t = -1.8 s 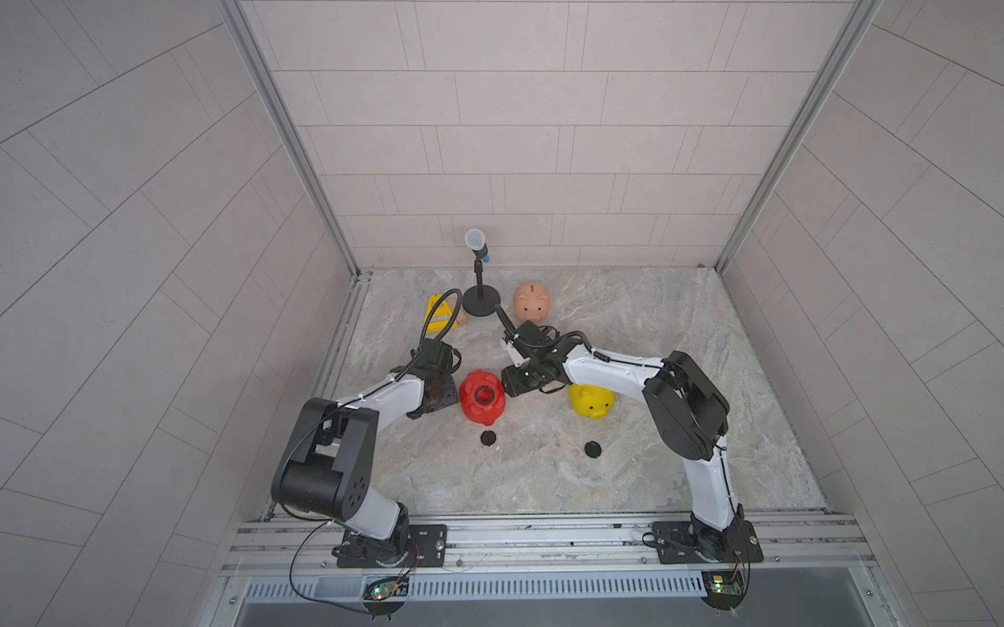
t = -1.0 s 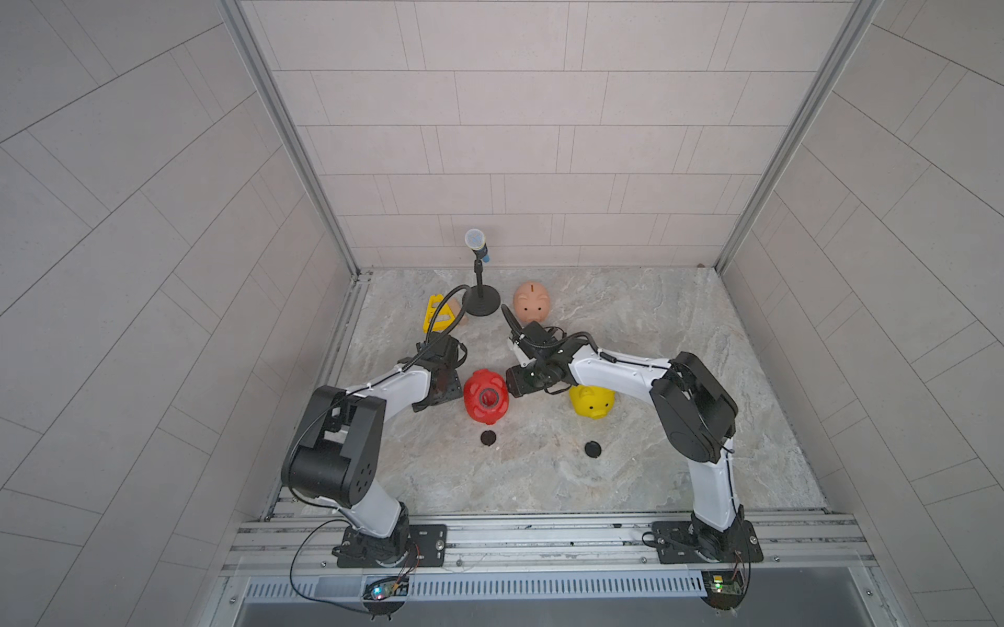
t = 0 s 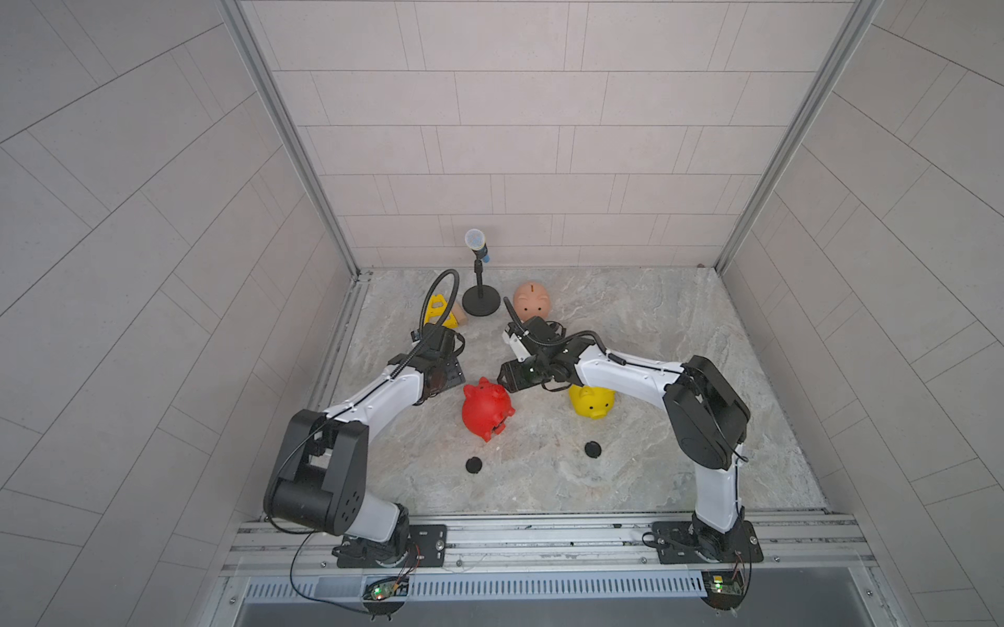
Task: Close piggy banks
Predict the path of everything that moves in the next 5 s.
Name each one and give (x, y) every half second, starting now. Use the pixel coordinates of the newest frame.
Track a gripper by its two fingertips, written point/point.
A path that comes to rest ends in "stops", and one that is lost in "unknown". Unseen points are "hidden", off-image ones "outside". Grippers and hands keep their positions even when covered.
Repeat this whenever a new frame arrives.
left gripper: (464, 378)/(463, 381) (465, 383)/(464, 387) (475, 387)/(474, 390) (476, 392)/(474, 395) (470, 383)/(469, 387) (474, 393)/(473, 397) (487, 411)/(485, 414) (487, 419)/(485, 422) (484, 420)/(482, 423) stops
right gripper: (497, 379)/(505, 390) (496, 377)/(504, 388) (496, 377)/(504, 388) (497, 377)/(505, 387) (506, 372)/(514, 383) (512, 383)/(522, 392) (513, 399)/(524, 407) (510, 403)/(521, 411) (506, 399)/(518, 407) (505, 398)/(518, 406) (505, 408)/(518, 415)

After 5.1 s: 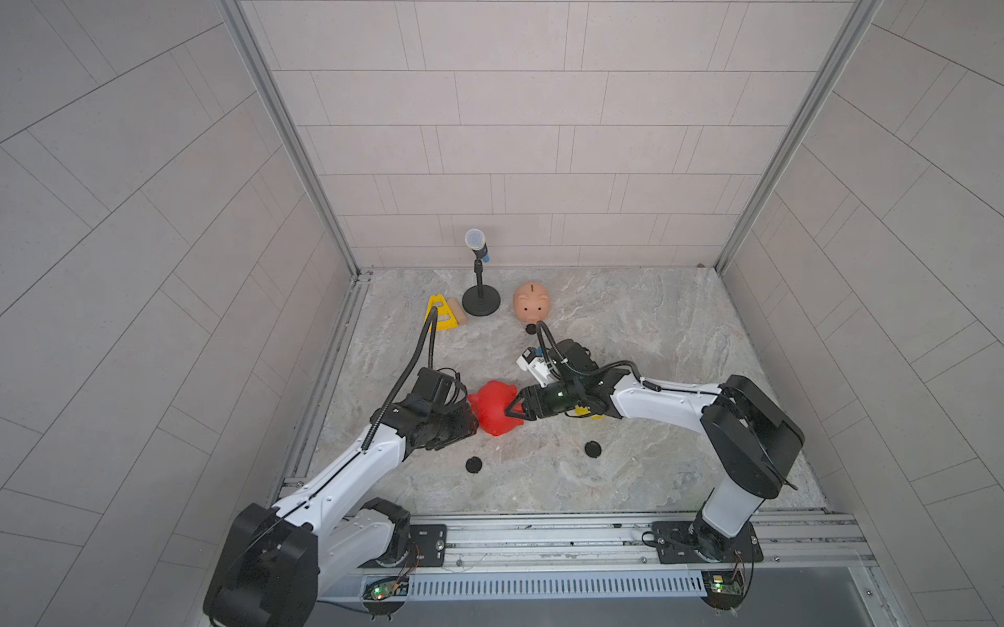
left gripper: (479, 423)/(477, 426) (477, 422)/(475, 425) (475, 416)/(474, 419) (474, 405)/(473, 408) stops
right gripper: (505, 411)/(518, 417) (505, 411)/(518, 417) (505, 406)/(517, 412) (508, 401)/(519, 409) (506, 387)/(518, 395) (508, 387)/(520, 394) (510, 386)/(521, 394) (509, 388)/(521, 395) (504, 394)/(516, 400) (498, 399)/(511, 405) (488, 401)/(501, 407)

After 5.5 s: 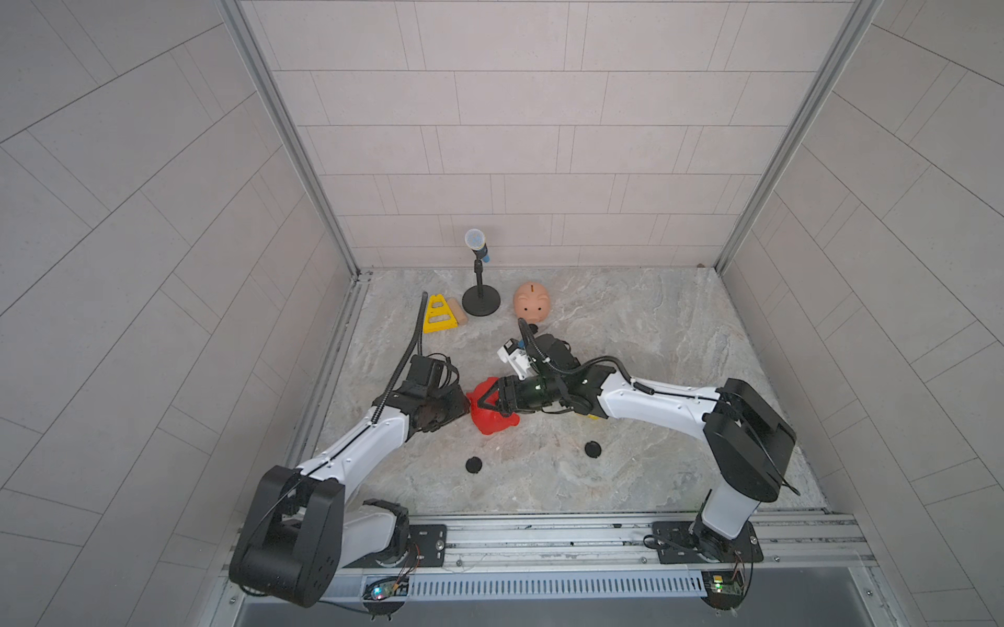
left gripper: (471, 406)/(469, 409) (469, 408)/(467, 411) (475, 392)/(474, 395) stops
right gripper: (477, 403)/(491, 409) (471, 414)/(485, 420) (511, 378)/(524, 386) (510, 381)/(522, 389) (508, 384)/(520, 392) (505, 384)/(518, 392) stops

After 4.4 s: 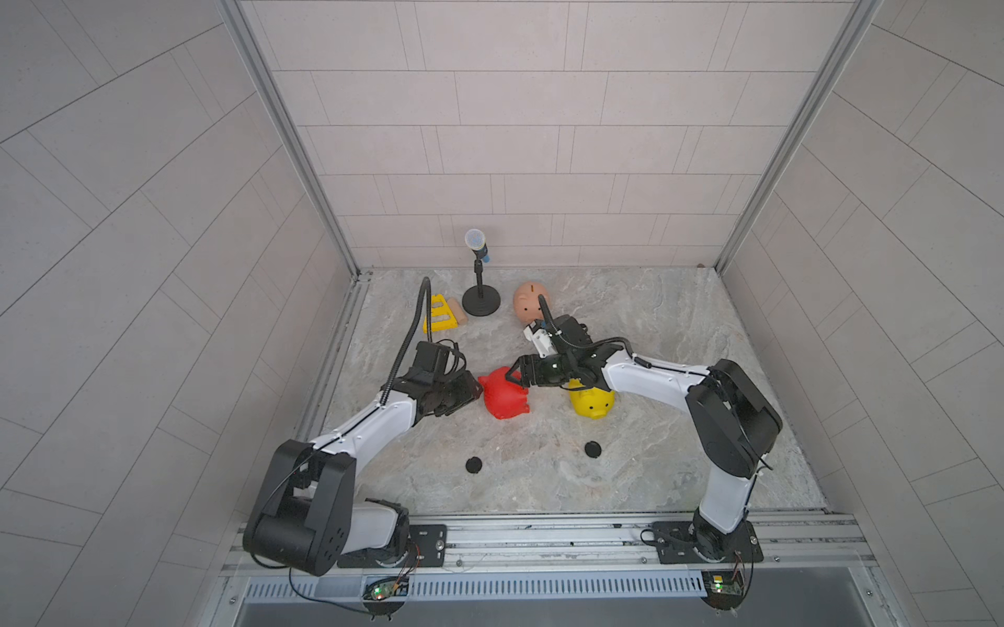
left gripper: (482, 389)/(480, 392) (482, 389)/(480, 392) (479, 393)/(477, 396) (478, 394)/(476, 397) (477, 389)/(476, 392) (458, 384)/(458, 393) (414, 385)/(419, 412) (395, 389)/(403, 423) stops
right gripper: (505, 376)/(518, 384) (504, 376)/(516, 384) (497, 381)/(510, 388) (484, 386)/(497, 394) (481, 387)/(495, 395) (483, 399)/(496, 408) (477, 450)/(488, 460) (467, 472)/(477, 483) (466, 472)/(475, 483) (466, 472)/(475, 483) (488, 478)/(499, 488)

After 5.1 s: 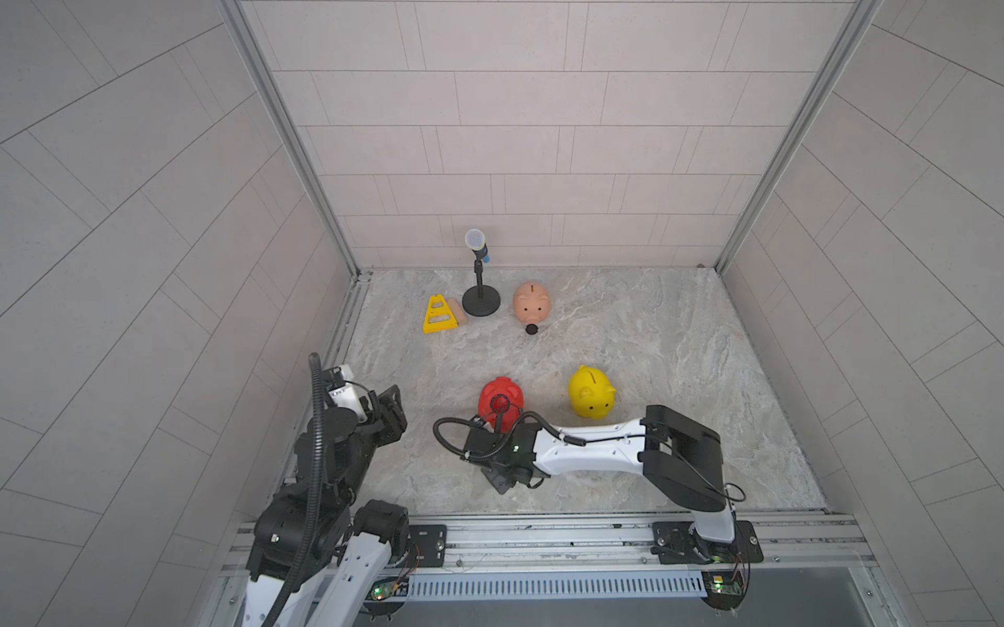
left gripper: (397, 389)/(405, 422) (399, 387)/(407, 420) (400, 387)/(408, 420) (424, 374)/(428, 402) (454, 358)/(454, 380) (478, 338)/(473, 355) (484, 337)/(476, 351) (486, 344)/(479, 358) stops
right gripper: (493, 480)/(504, 489) (542, 461)/(552, 471) (550, 456)/(559, 466) (554, 447)/(563, 456) (559, 436)/(567, 444) (542, 411)/(551, 419) (502, 399)/(512, 403) (497, 402)/(506, 405) stops

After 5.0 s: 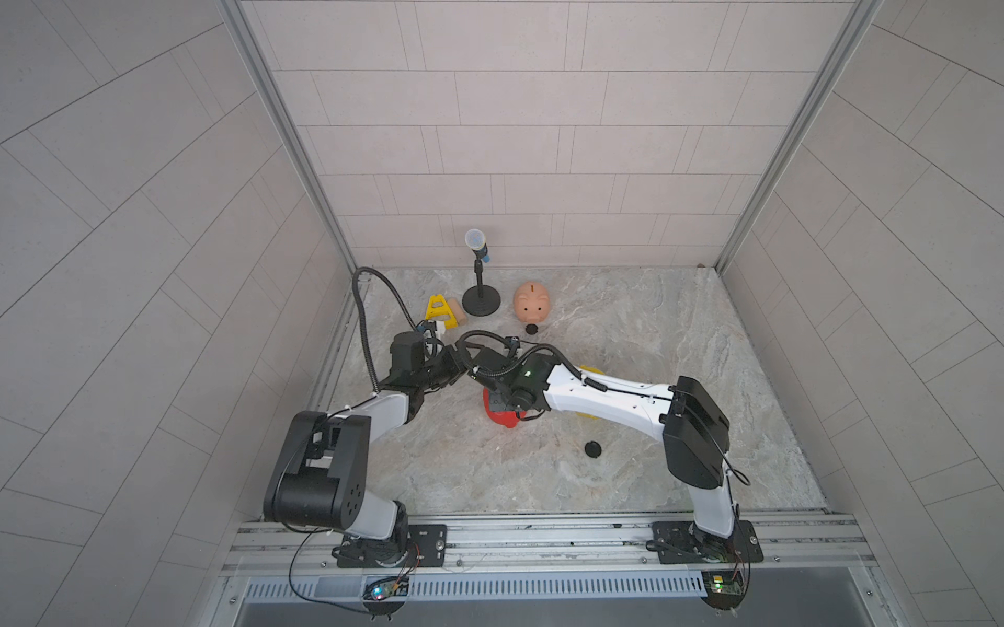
left gripper: (485, 350)/(479, 364) (483, 352)/(477, 366) (487, 368)/(480, 380) (489, 378)/(483, 389) stops

